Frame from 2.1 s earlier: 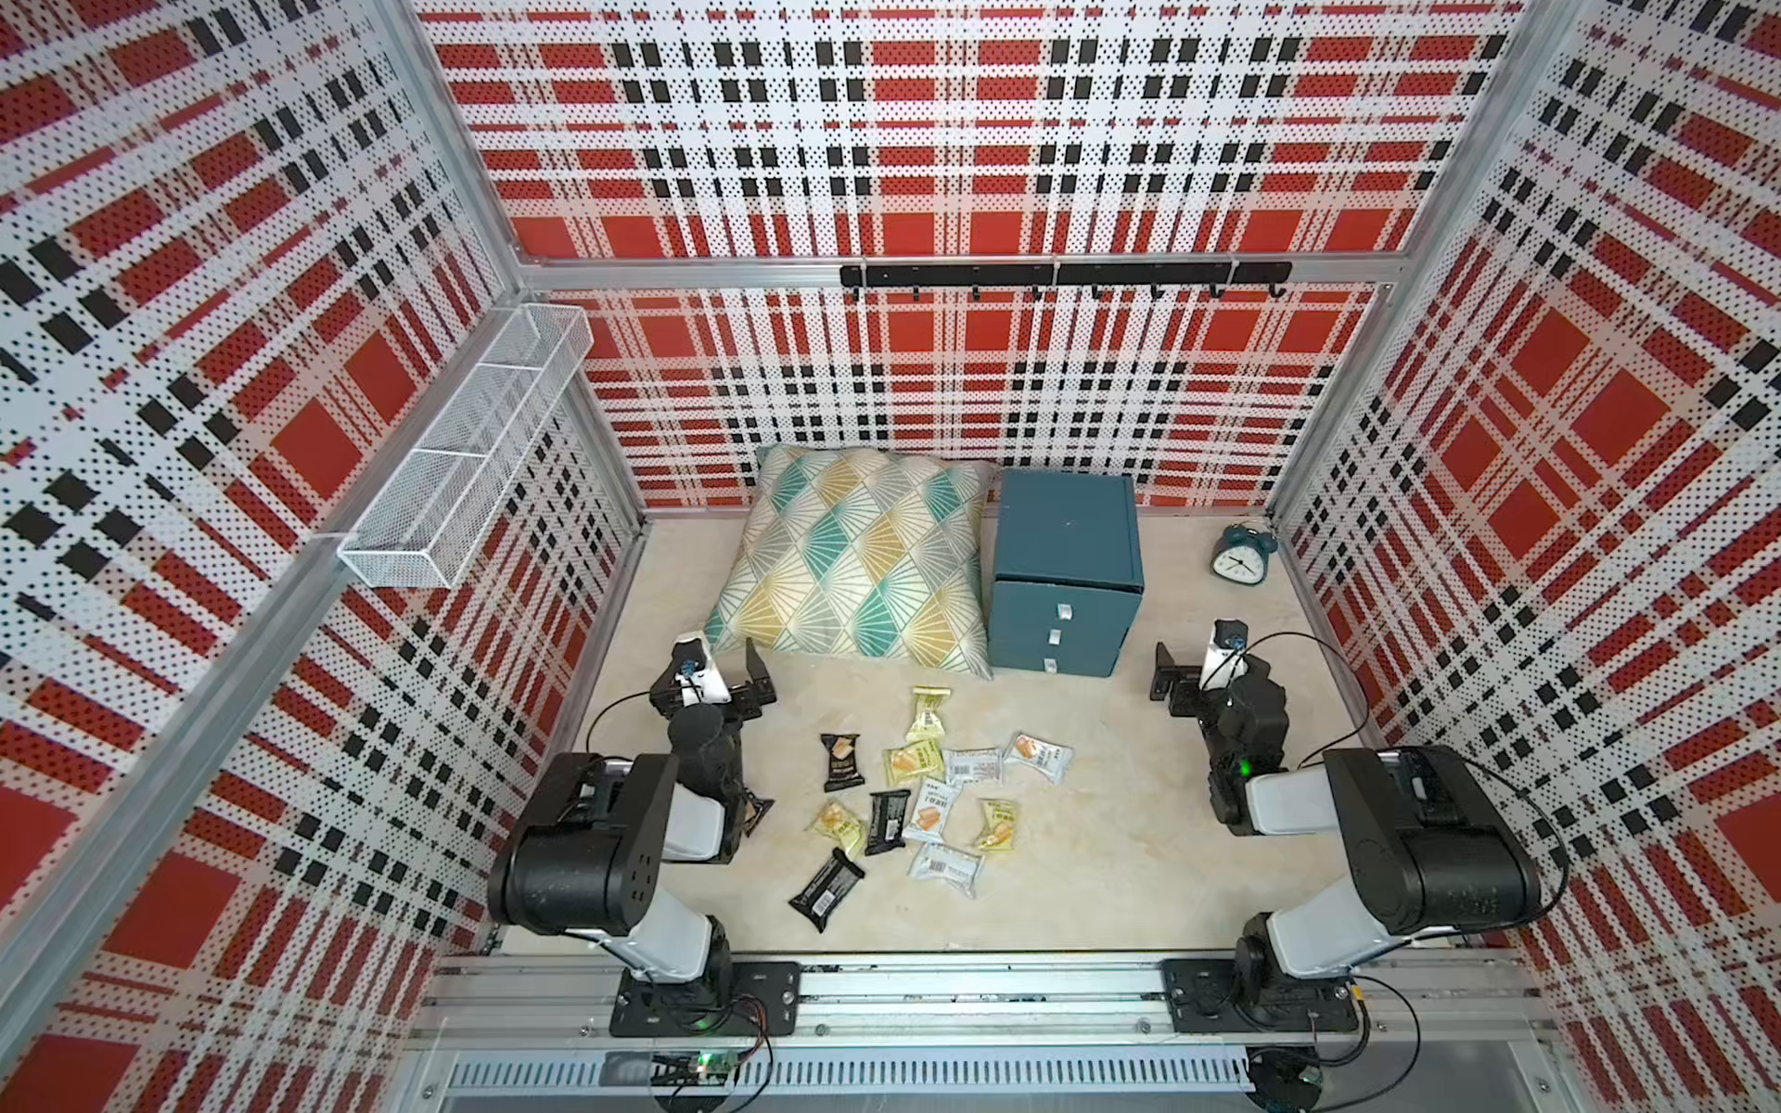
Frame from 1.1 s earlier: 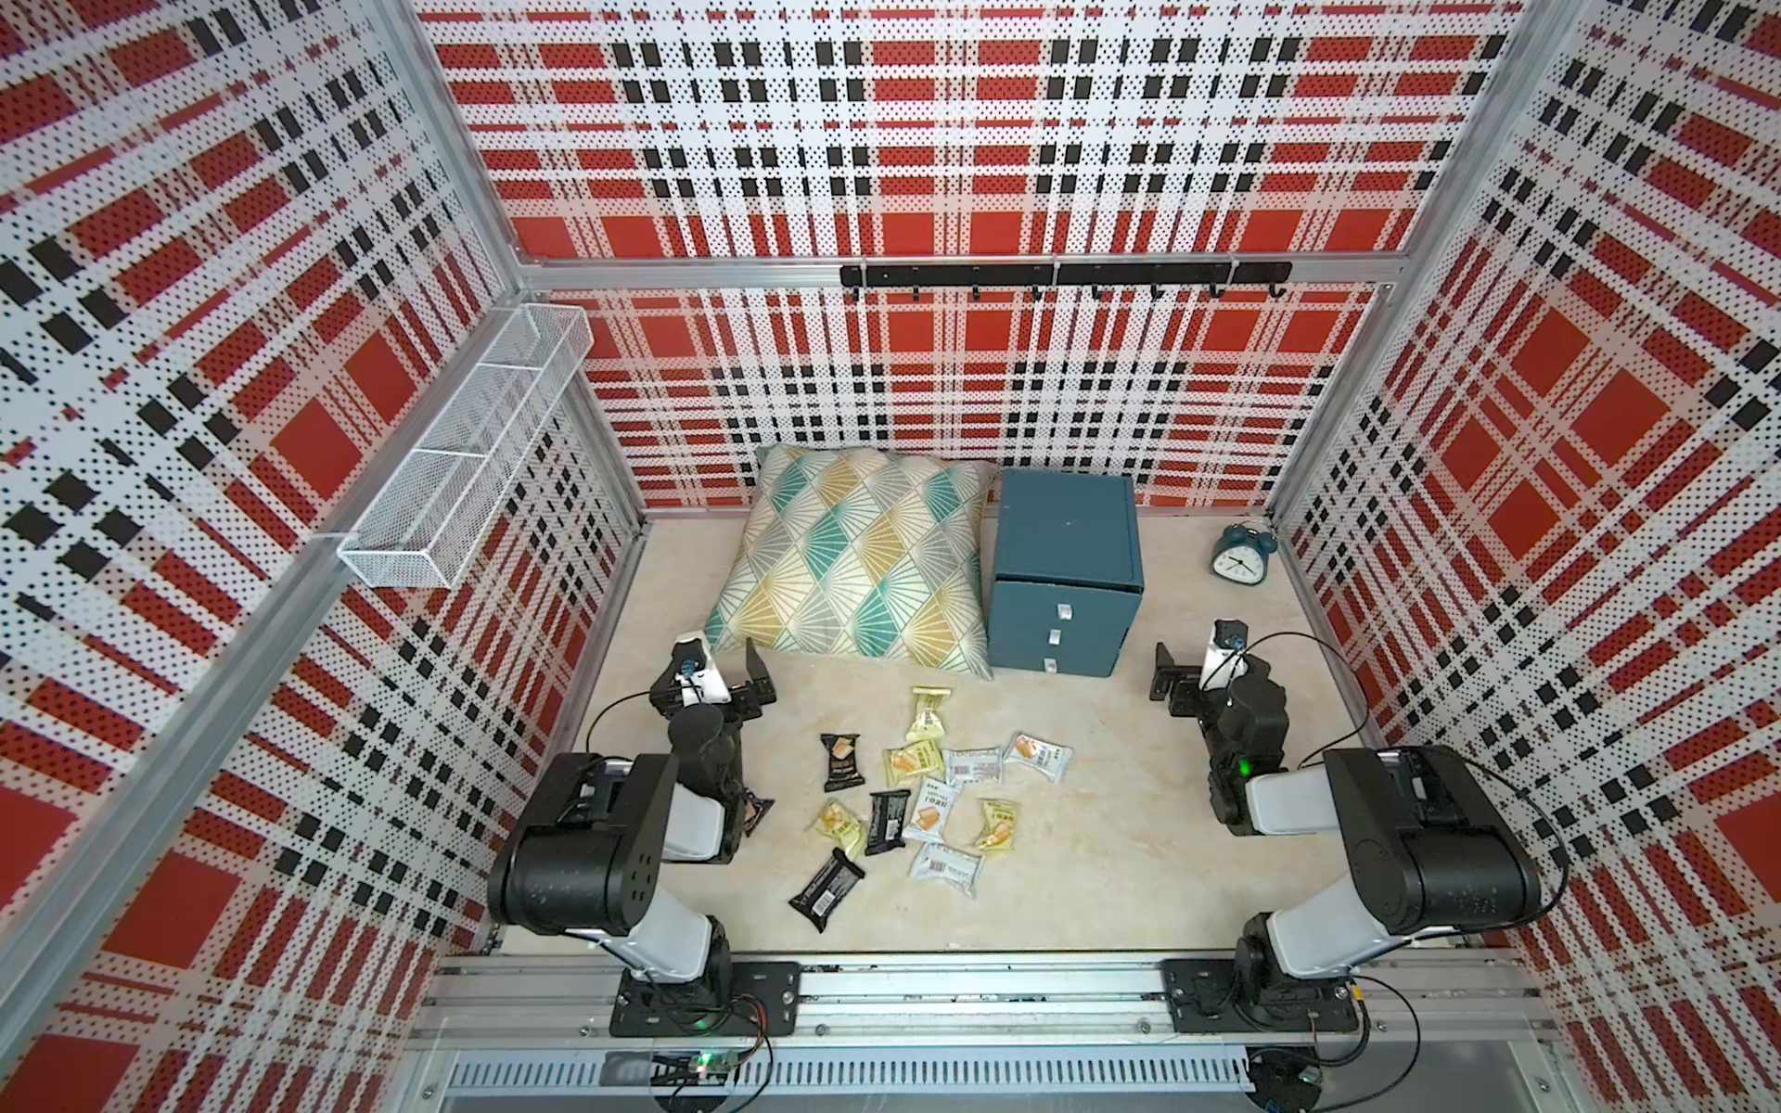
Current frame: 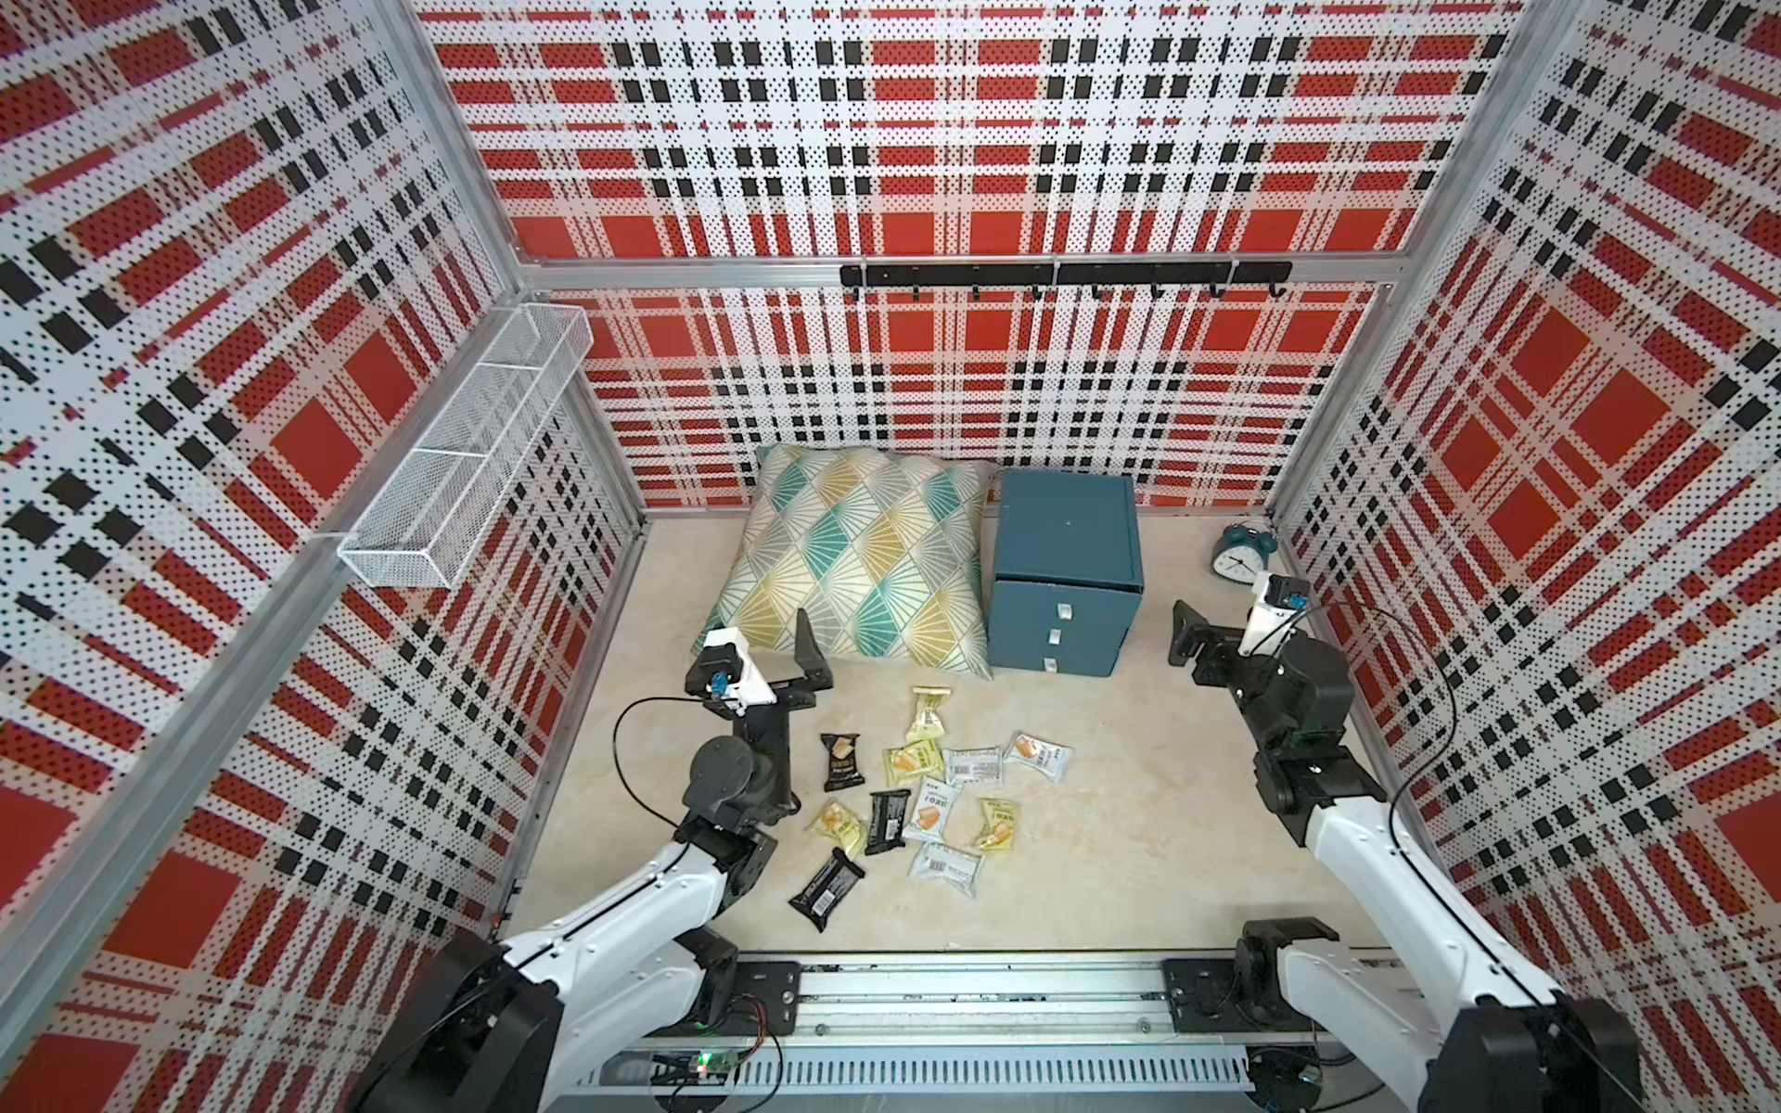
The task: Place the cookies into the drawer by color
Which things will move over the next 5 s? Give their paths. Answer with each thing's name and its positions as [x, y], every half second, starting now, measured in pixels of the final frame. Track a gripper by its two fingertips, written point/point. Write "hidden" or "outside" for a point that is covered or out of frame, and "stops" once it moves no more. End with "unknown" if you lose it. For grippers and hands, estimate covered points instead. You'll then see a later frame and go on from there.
teal top drawer: [1063, 556] [1063, 556] [1063, 556] [1063, 556] [1063, 556] [1062, 556] [1060, 566] [1059, 596] [1058, 622] stops
robot's left gripper: [724, 627]/[805, 614] [825, 622]/[893, 630] [841, 635]/[903, 642] [857, 648]/[911, 654] [871, 653]/[924, 663] [874, 654]/[928, 666] [873, 653]/[927, 665] [866, 652]/[921, 664] [855, 651]/[911, 661] [821, 659]/[880, 652] [748, 740]/[800, 699]
robot's right gripper: [1175, 605]/[1247, 613] [1161, 651]/[1223, 663] [1117, 696]/[1165, 706] [1082, 697]/[1116, 705] [1071, 629]/[1090, 638] [1052, 602]/[1065, 609] [1060, 604]/[1062, 605] [1057, 661]/[1059, 662] [1041, 688]/[1087, 698] [1056, 736]/[1109, 730] [1034, 818]/[1078, 794]

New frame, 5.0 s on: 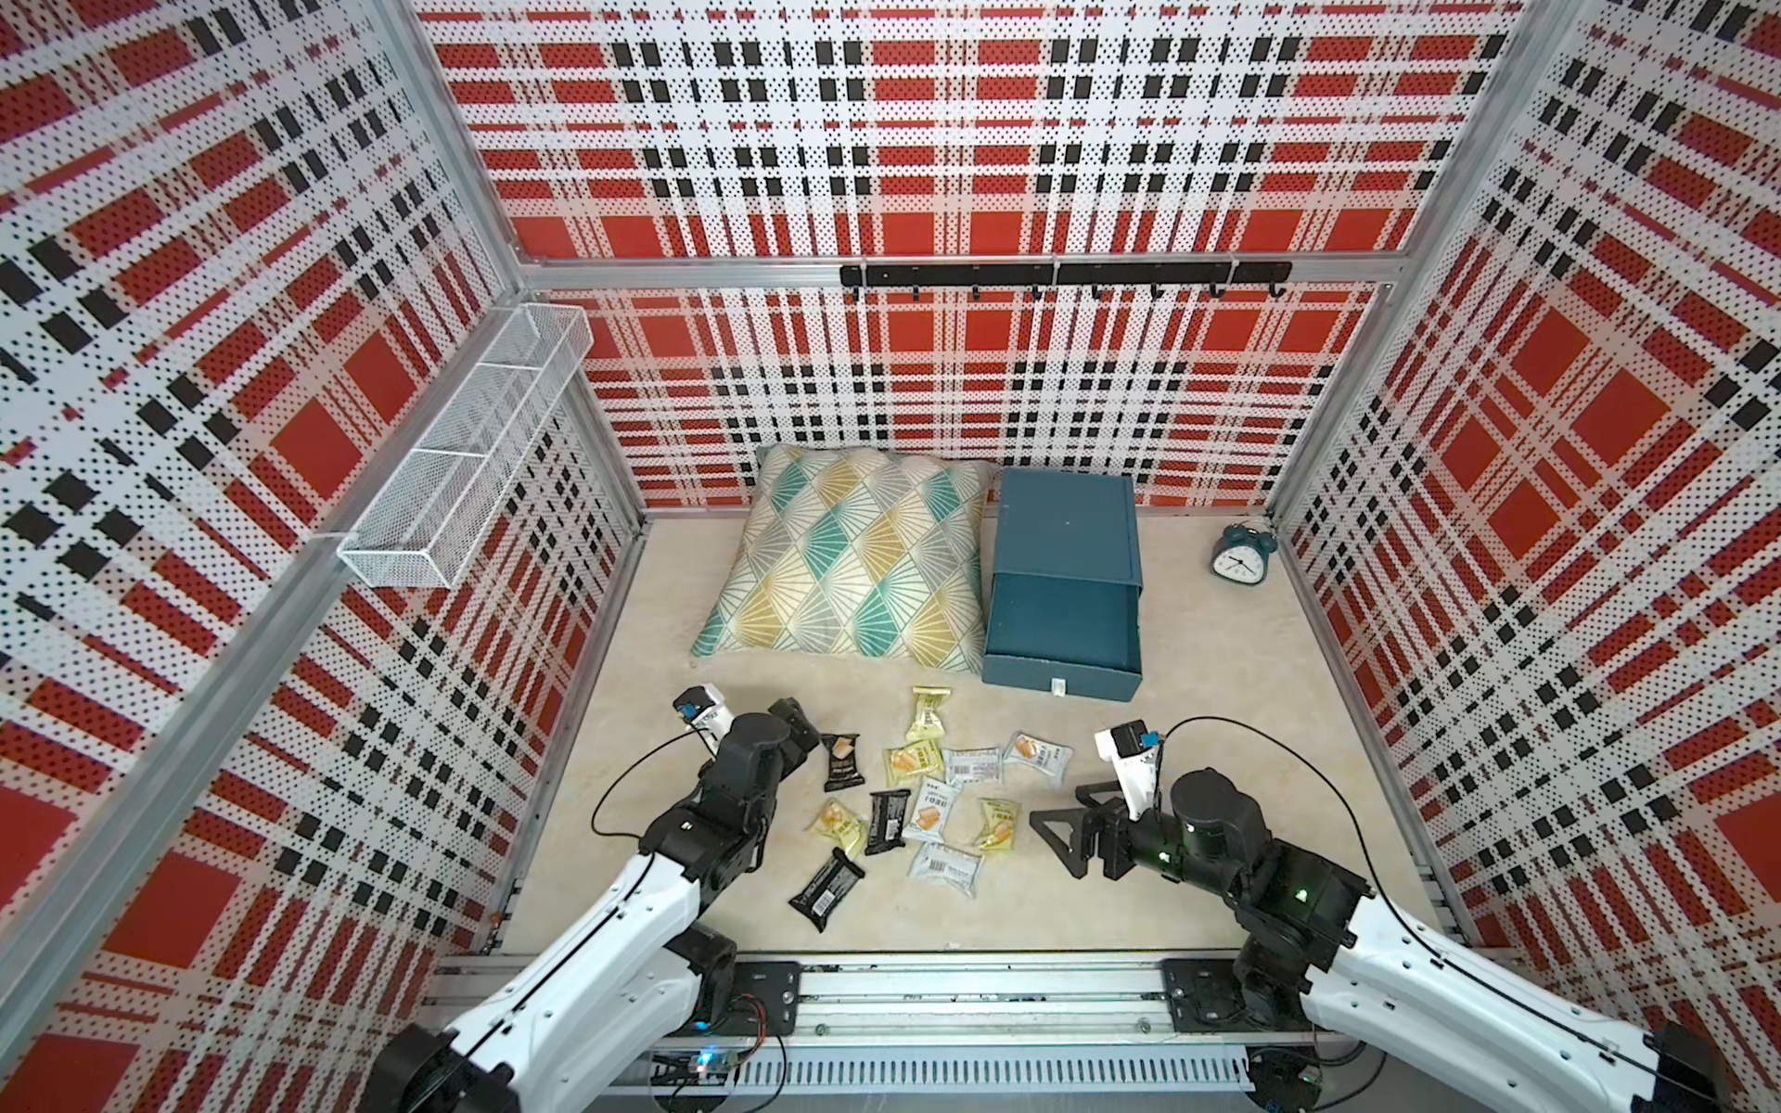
robot's left gripper: [744, 746]/[793, 704] [713, 804]/[752, 756] [711, 810]/[751, 760] [701, 814]/[738, 761] [712, 815]/[729, 792] [778, 767]/[795, 749] [923, 662]/[944, 651] [1031, 598]/[1057, 593] [1078, 615]/[1140, 618] [970, 635]/[1044, 641] [865, 705]/[929, 696]
robot's right gripper: [1031, 821]/[1076, 795] [994, 857]/[1041, 816] [982, 850]/[1032, 805] [984, 845]/[1035, 801] [986, 843]/[1037, 799] [996, 803]/[1057, 770] [1062, 728]/[1123, 720] [1058, 744]/[1118, 735] [1078, 733]/[1141, 737] [1079, 742]/[1135, 732] [1011, 796]/[1060, 769]

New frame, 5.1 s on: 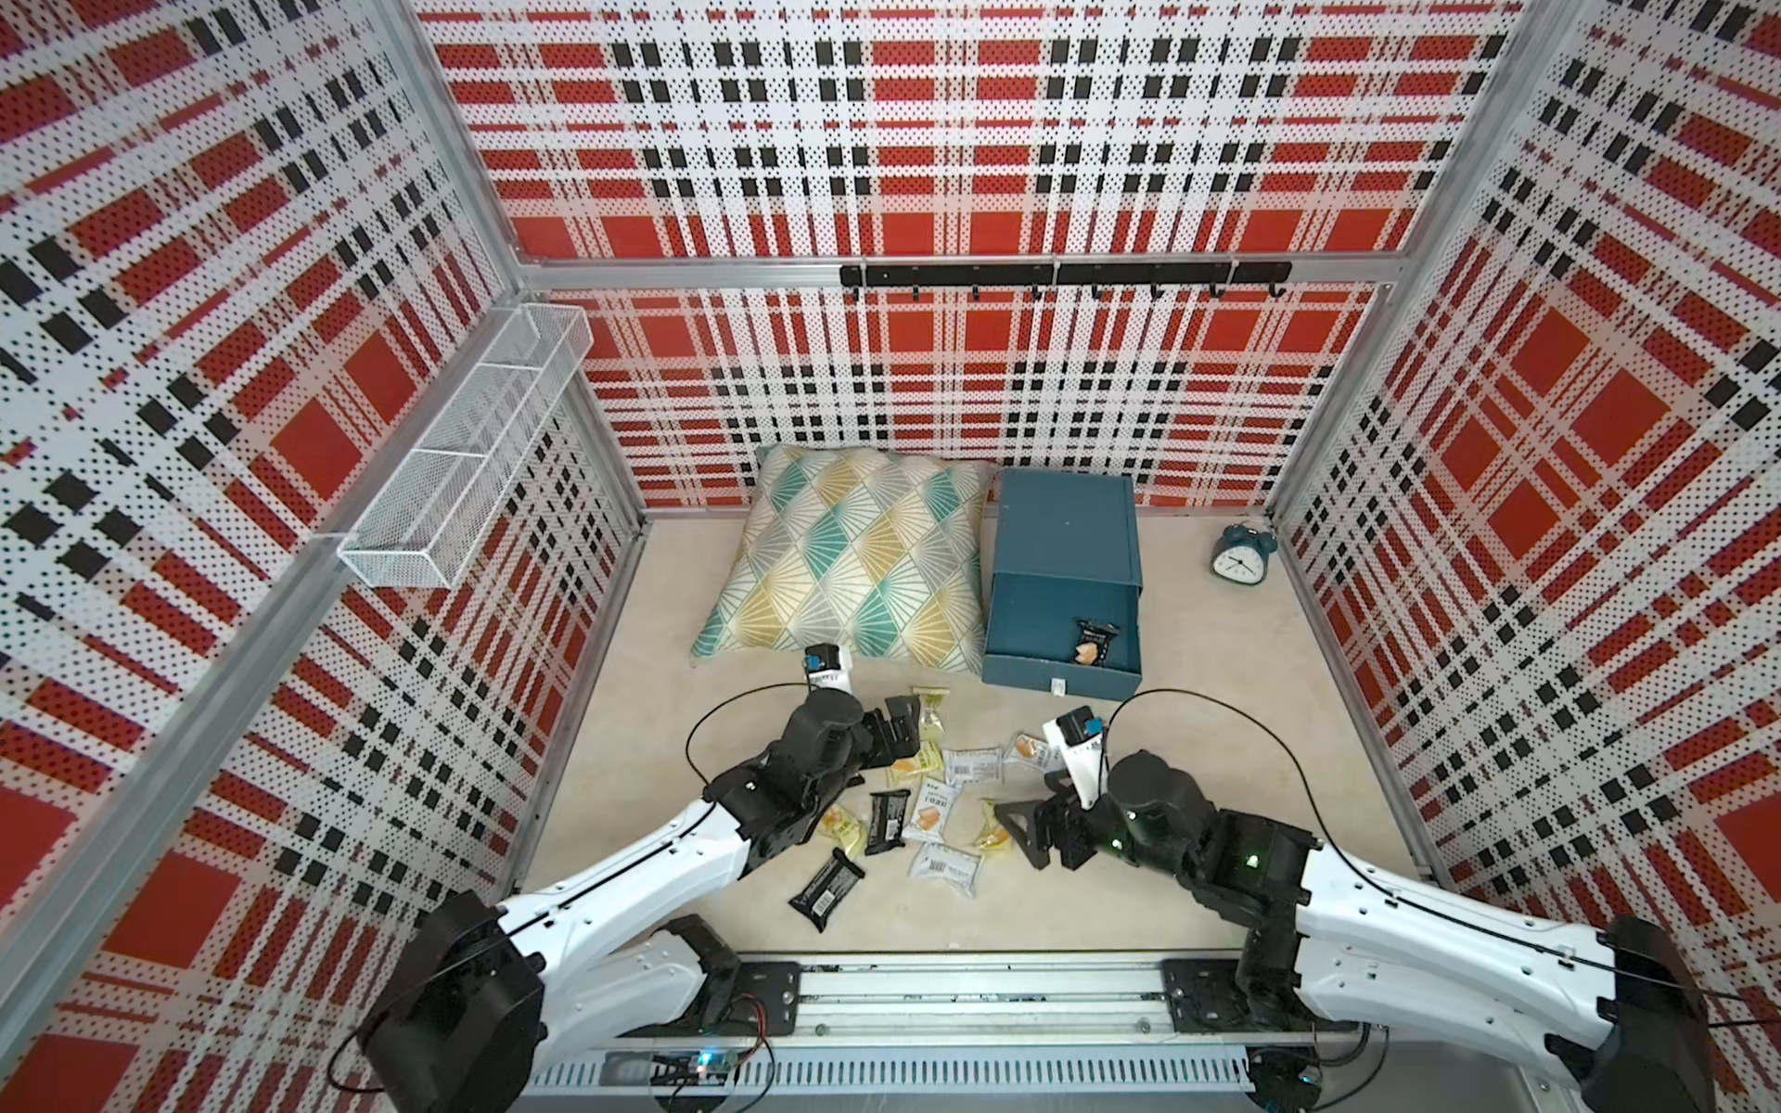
robot's left gripper: [853, 715]/[917, 703] [807, 747]/[868, 731] [828, 759]/[865, 753] [848, 737]/[875, 733] [928, 670]/[957, 668] [1010, 617]/[1040, 619] [995, 607]/[1048, 612] [903, 634]/[981, 635] [824, 728]/[890, 715] [856, 786]/[897, 778] [854, 806]/[898, 794]
robot's right gripper: [997, 810]/[1047, 780] [971, 817]/[1028, 783] [971, 812]/[1028, 779] [982, 797]/[1044, 769] [1026, 742]/[1094, 735] [1062, 715]/[1126, 715] [1061, 726]/[1125, 724] [1044, 756]/[1102, 738] [991, 786]/[1027, 768] [941, 796]/[967, 785] [905, 800]/[922, 792]

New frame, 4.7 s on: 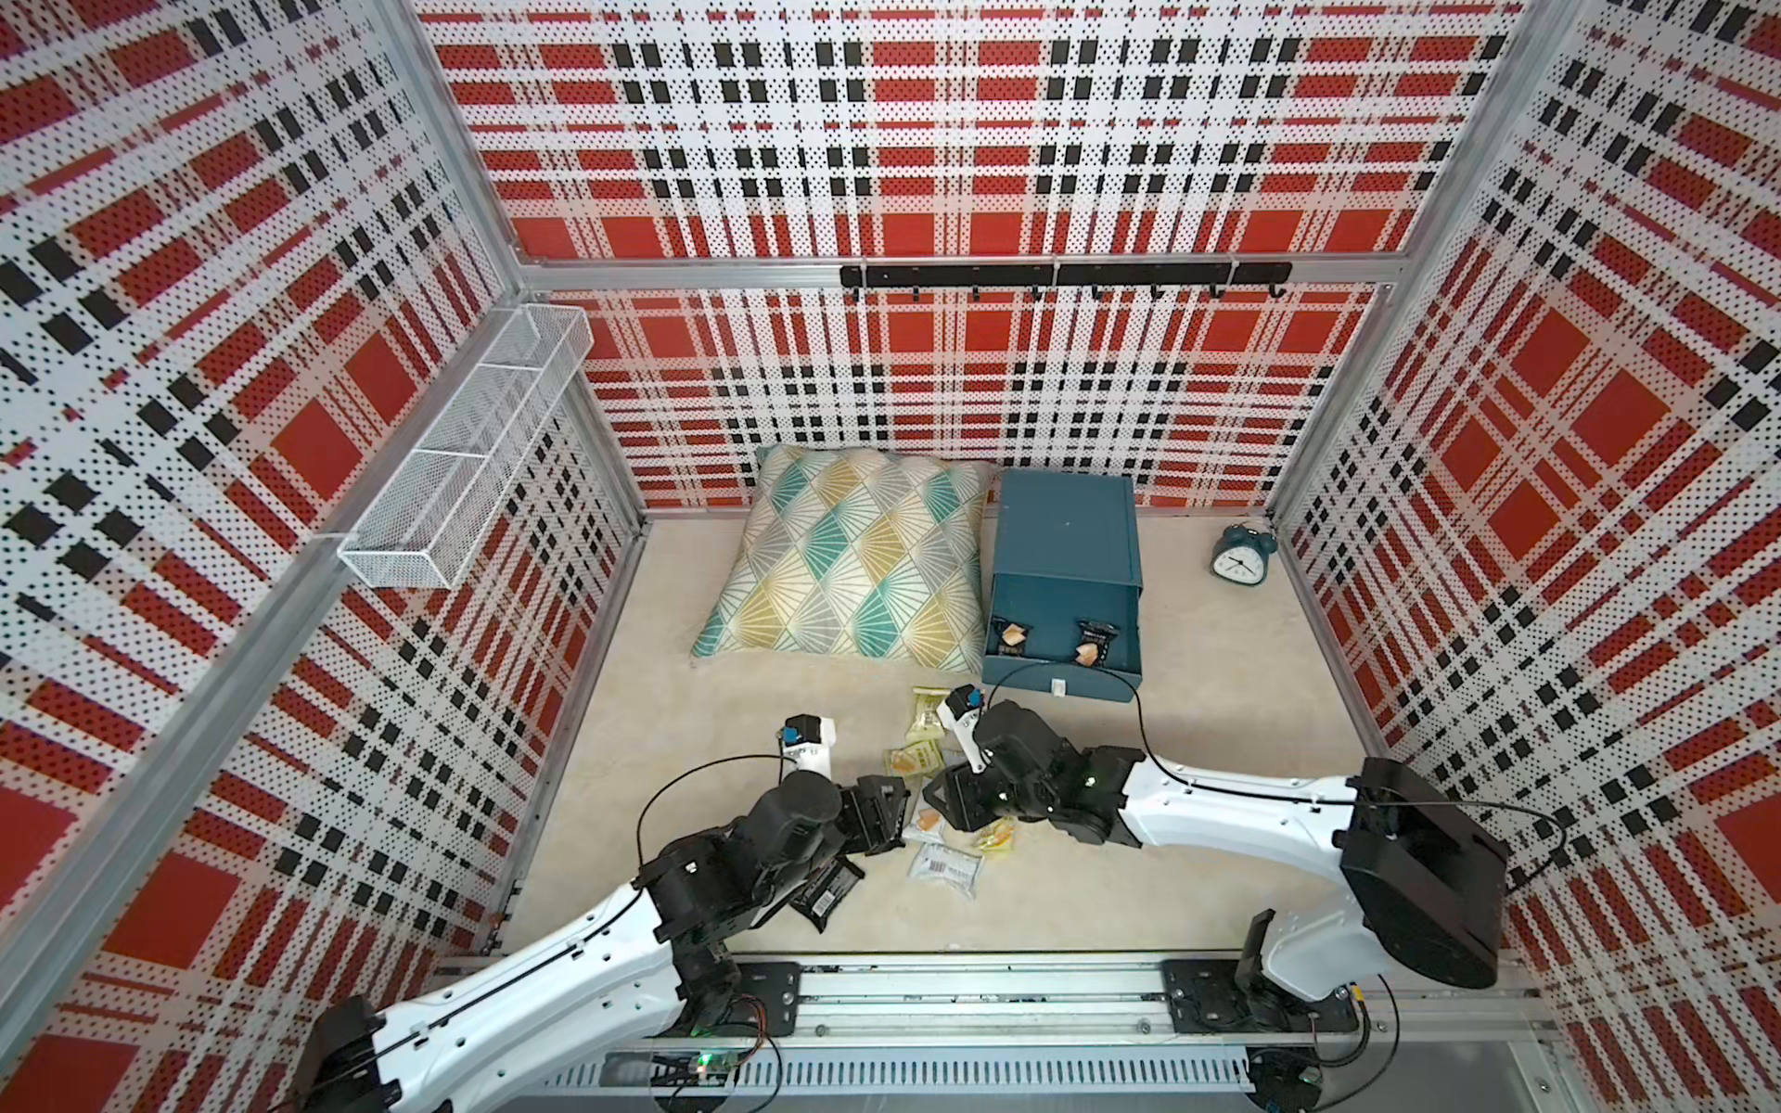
black cookie packet with white print: [888, 821] [888, 821] [888, 821] [888, 822] [889, 824] [890, 826] [892, 828] [901, 819] [956, 746] [1024, 679] [1083, 632]
robot's left gripper: [858, 794]/[902, 785] [851, 808]/[893, 796] [849, 809]/[891, 797] [847, 807]/[889, 794] [843, 799]/[893, 784] [840, 800]/[891, 784] [839, 801]/[890, 786] [839, 800]/[898, 784] [877, 761]/[929, 763] [920, 735]/[974, 748] [932, 752]/[993, 764]
robot's right gripper: [923, 796]/[947, 786] [897, 802]/[913, 794] [895, 802]/[911, 796] [899, 798]/[902, 797] [905, 783]/[908, 782] [891, 791]/[915, 783] [876, 795]/[891, 790] [892, 786]/[894, 785] [944, 711]/[947, 710] [1068, 623]/[1072, 623] [1086, 590]/[1108, 591]

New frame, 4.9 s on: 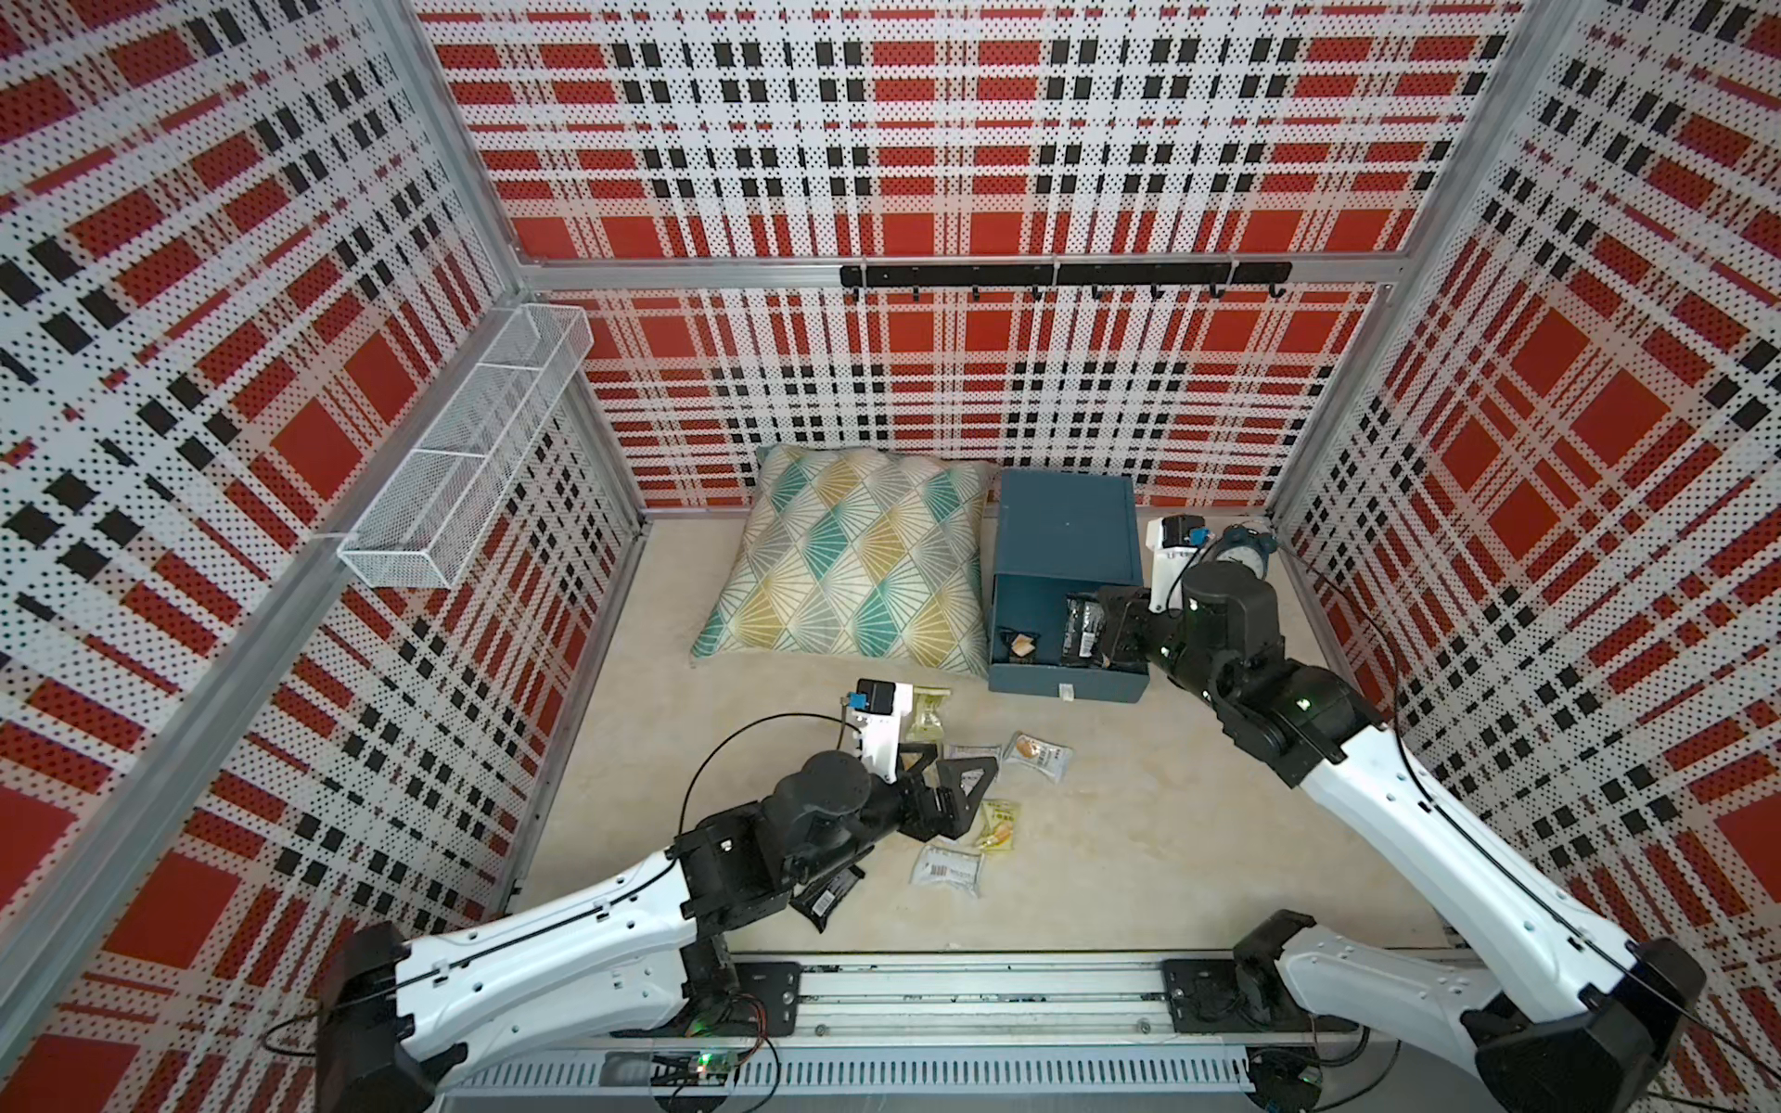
robot's left gripper: [935, 750]/[995, 764] [879, 776]/[940, 764] [837, 827]/[887, 802] [800, 895]/[866, 864] [847, 898]/[912, 870] [841, 875]/[905, 853] [830, 879]/[883, 872] [846, 869]/[885, 865] [867, 827]/[905, 821] [845, 854]/[903, 848] [861, 852]/[893, 849]
robot's right gripper: [1103, 592]/[1107, 592] [1051, 632]/[1099, 627] [990, 768]/[1032, 737] [982, 795]/[1023, 764] [983, 794]/[1025, 763] [999, 796]/[1041, 766] [1000, 796]/[1042, 768] [1002, 794]/[1052, 765] [1009, 768]/[1068, 746] stops

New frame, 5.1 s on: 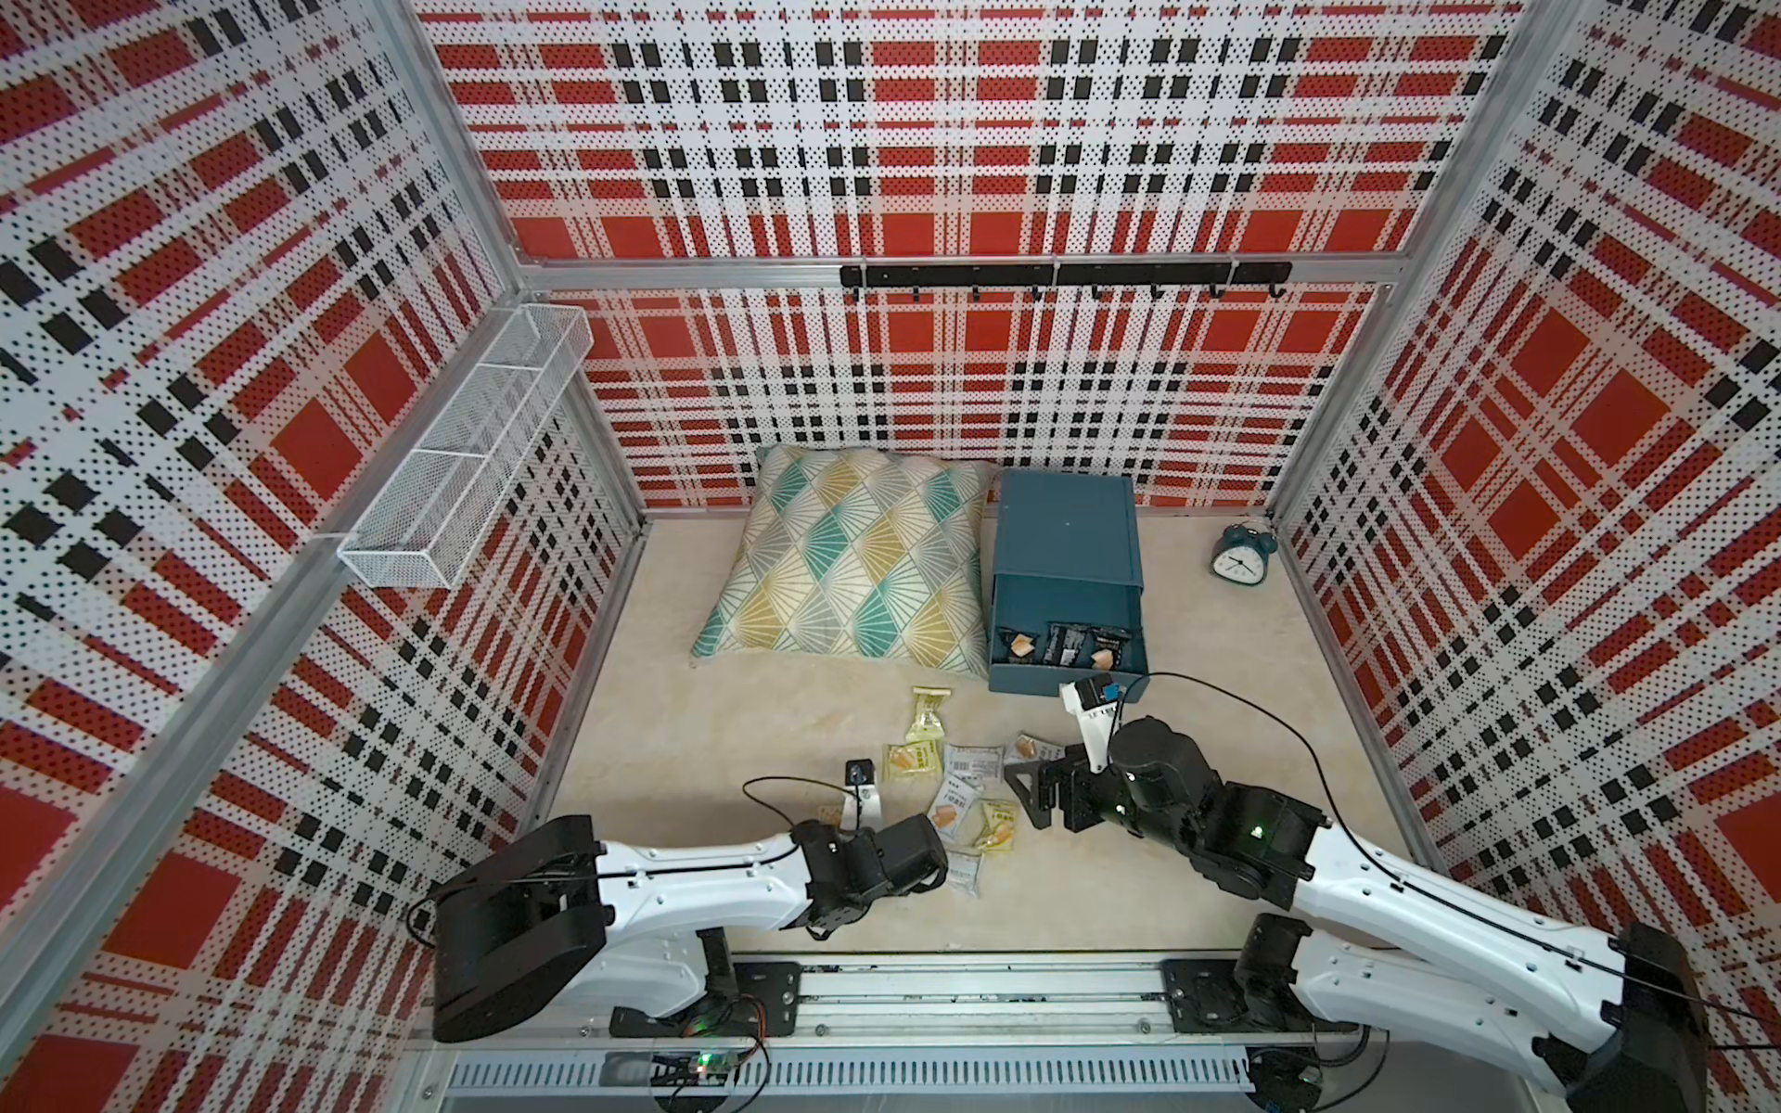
teal top drawer: [1066, 632] [1066, 632] [1066, 632] [1066, 632] [1066, 632] [1066, 632] [1066, 632] [1066, 600] [1066, 559] [1068, 551] [1076, 549]
robot's left gripper: [862, 851]/[894, 849] [904, 779]/[936, 776] [982, 641]/[1017, 641] [1035, 587]/[1077, 592] [991, 535]/[1069, 540] [967, 496]/[1024, 492] [981, 539]/[1015, 535] [991, 552]/[1020, 549] [993, 555]/[1021, 552] [999, 558]/[1033, 557] [1005, 566]/[1051, 565]
robot's right gripper: [1007, 771]/[1067, 752] [1035, 744]/[1098, 734] [1065, 719]/[1129, 715] [1069, 722]/[1133, 718] [1064, 724]/[1127, 717] [1054, 750]/[1087, 742] [1050, 732]/[1074, 729] [1052, 659]/[1077, 662] [1058, 602]/[1083, 609] [1054, 601]/[1084, 611] [1066, 639]/[1097, 655]

